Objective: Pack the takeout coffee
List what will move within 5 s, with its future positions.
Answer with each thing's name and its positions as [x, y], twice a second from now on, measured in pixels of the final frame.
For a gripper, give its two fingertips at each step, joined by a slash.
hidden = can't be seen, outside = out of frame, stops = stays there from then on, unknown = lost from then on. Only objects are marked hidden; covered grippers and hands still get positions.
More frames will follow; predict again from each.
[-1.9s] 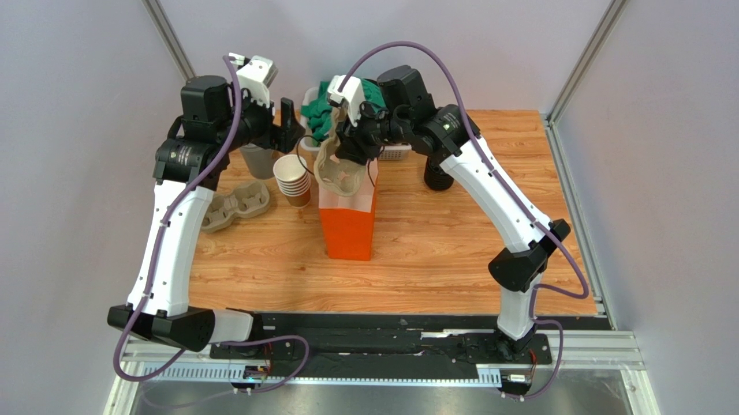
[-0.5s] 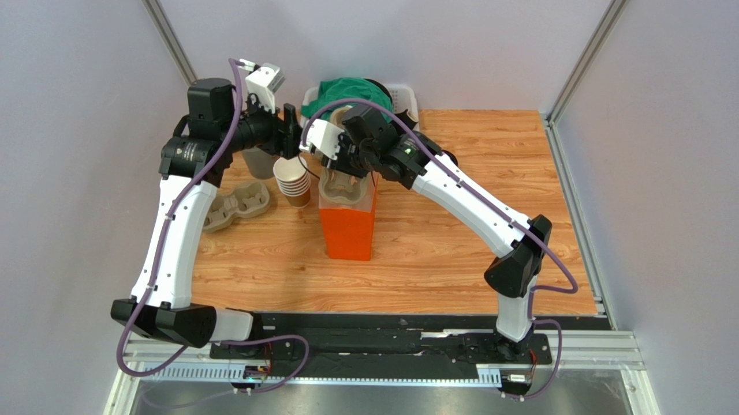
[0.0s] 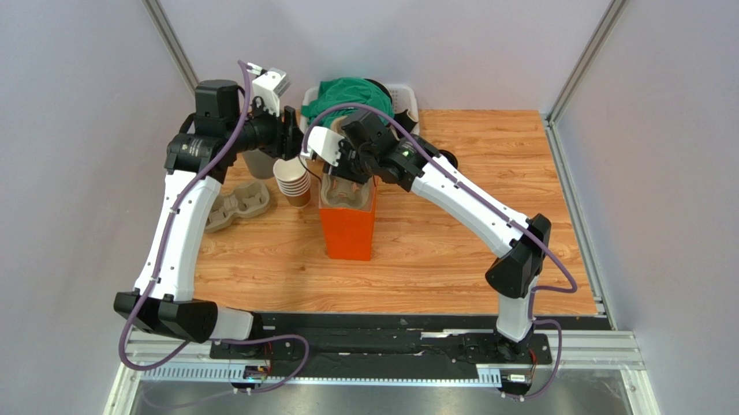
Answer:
cardboard cup carrier: [346, 167] [348, 171] [349, 176] [351, 182] [351, 185] [351, 188] [352, 192] [353, 197] [353, 202] [353, 205] hidden
robot's right gripper: [347, 170]/[350, 158] [347, 171]/[350, 160] [348, 181]/[350, 171] [350, 184]/[353, 174] [350, 190]/[353, 181] [353, 194]/[356, 184] [354, 198]/[357, 189] [359, 201]/[362, 192] [360, 205]/[363, 196] stops

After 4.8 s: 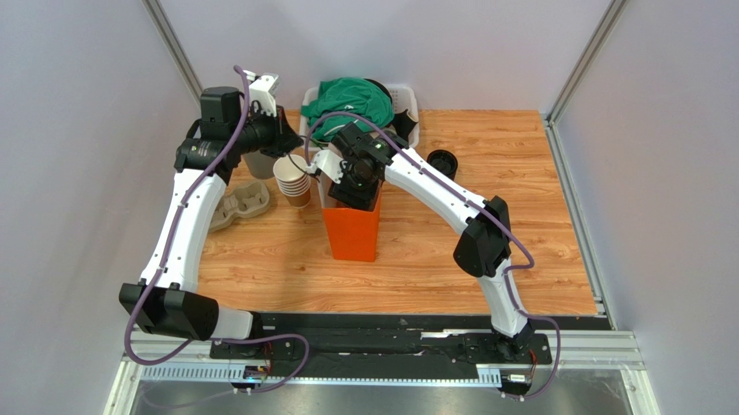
orange paper bag: [352, 210] [349, 209] [308, 229] [309, 220] [309, 216] [309, 216] [310, 213] [321, 196] [353, 225] [366, 209] [372, 180]
robot's left gripper: [302, 141]/[302, 141] [302, 140]/[303, 140] [304, 140]/[305, 140] [303, 139]/[305, 140] [303, 139]/[305, 140] [303, 139]/[305, 140] [306, 141]/[306, 141] [321, 106]/[321, 106] [347, 142]/[347, 142] [368, 123]/[368, 123] [381, 111]/[381, 111]
robot's right gripper: [358, 209]/[363, 194] [354, 203]/[360, 182] [350, 170]/[362, 141] [353, 175]/[362, 145] [348, 198]/[347, 168] [327, 214]/[325, 194] [320, 198]/[320, 198] [344, 166]/[344, 166] [374, 196]/[374, 196] [387, 170]/[387, 170] [397, 217]/[397, 217]

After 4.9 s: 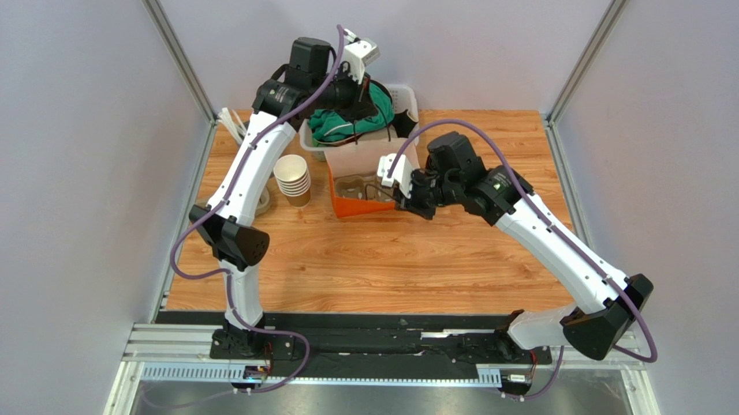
orange paper bag: [372, 179] [374, 194] [374, 198] [373, 189] [404, 194] [436, 211] [471, 212] [512, 201] [520, 188] [518, 145] [529, 152]
robot's left gripper: [379, 112]/[379, 112] [384, 141]/[384, 141] [382, 151]/[382, 151] [387, 113]/[387, 113] [389, 117]/[389, 117] [390, 114]/[407, 132] [361, 97]/[386, 120] [313, 102]/[342, 119] [283, 113]/[314, 127] stops
robot's right gripper: [395, 207]/[395, 207] [401, 249]/[401, 249] [400, 237]/[400, 237] [407, 169]/[407, 169] [429, 162]/[429, 162] [457, 170]/[457, 170] [497, 169]/[497, 169] [543, 153]/[543, 153] [554, 130]/[554, 130] [557, 96]/[557, 96] [539, 138]/[541, 137]

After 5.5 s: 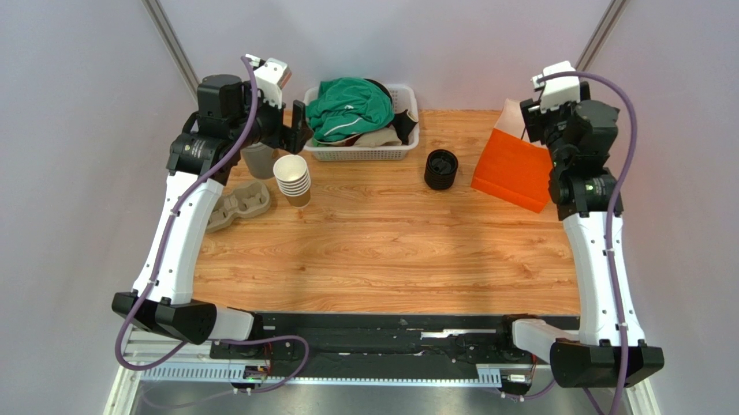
brown paper cup: [291, 174] [291, 174] [291, 174] [291, 174] [291, 174] [291, 174] [291, 173] [291, 170] [289, 166] [289, 158] [317, 151]
robot's left gripper: [282, 118]/[312, 132] [274, 131]/[305, 146] [275, 151]/[300, 168] [293, 165]/[307, 178] [297, 171]/[306, 179] [298, 173]/[304, 179] [300, 173]/[302, 175] [301, 174]/[301, 174] [298, 167]/[298, 167] [294, 154]/[294, 154] [322, 153]/[322, 153]
robot's right gripper: [537, 111]/[568, 102] [445, 140]/[463, 126] [437, 164]/[451, 153] [436, 167]/[450, 156] [436, 169]/[450, 158] [436, 169]/[449, 159] [435, 170]/[447, 160] [434, 170]/[446, 160] stops

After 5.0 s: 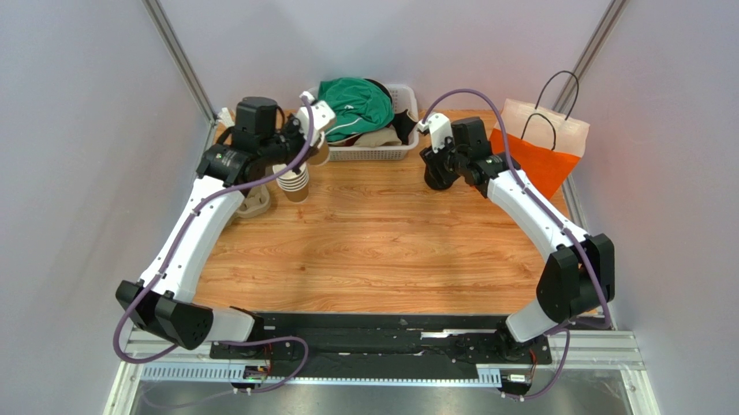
brown paper cup: [315, 149] [351, 188] [373, 202] [385, 217] stops
black cup lid: [441, 164] [441, 164] [441, 164] [441, 164] [441, 164] [441, 164] [441, 164] [441, 163] [440, 157] [440, 144] [418, 163]
robot's left gripper: [318, 150]/[318, 150] [356, 189]/[356, 189] [382, 203]/[382, 203] [393, 217]/[393, 217] [394, 230]/[394, 230] [394, 226]/[396, 231] [393, 225]/[395, 231] [391, 221]/[394, 227] [389, 208]/[395, 222] [368, 163]/[383, 191] [339, 145]/[347, 181]
robot's right gripper: [432, 173]/[444, 164] [432, 175]/[443, 167] [428, 168]/[439, 161] [427, 168]/[437, 161] [427, 168]/[435, 162] [426, 172]/[433, 167] [429, 170]/[432, 168] [429, 169]/[431, 168] [431, 162]/[433, 161] [429, 151]/[431, 149] [418, 182]/[418, 181]

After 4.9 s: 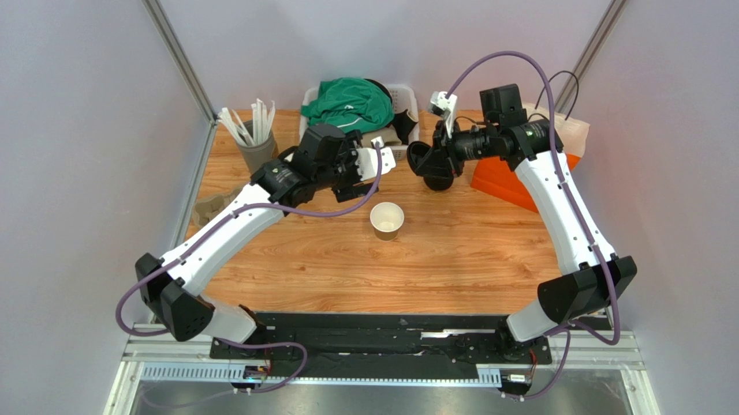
black cup lid: [421, 157] [409, 181] [404, 201] [400, 213] [400, 213] [398, 216] [398, 210] hidden hidden [386, 174] [389, 174]
robot's left gripper: [350, 151]/[361, 184] [332, 158]/[334, 197] [392, 168]/[383, 206] [400, 174]/[389, 210] [403, 197]/[391, 224] [402, 209]/[397, 218] [398, 209]/[395, 217] [375, 171]/[376, 181] [380, 194]/[383, 200] [384, 183]/[387, 186] [388, 183]/[391, 186]
robot's right gripper: [418, 171]/[418, 169] [412, 197]/[412, 195] [405, 226]/[404, 223] [408, 233]/[407, 231] [406, 233]/[405, 230] [405, 235]/[404, 232] [420, 209]/[417, 195] [432, 179]/[443, 158] [415, 175]/[425, 158] [402, 171]/[409, 159] [398, 172]/[404, 163]

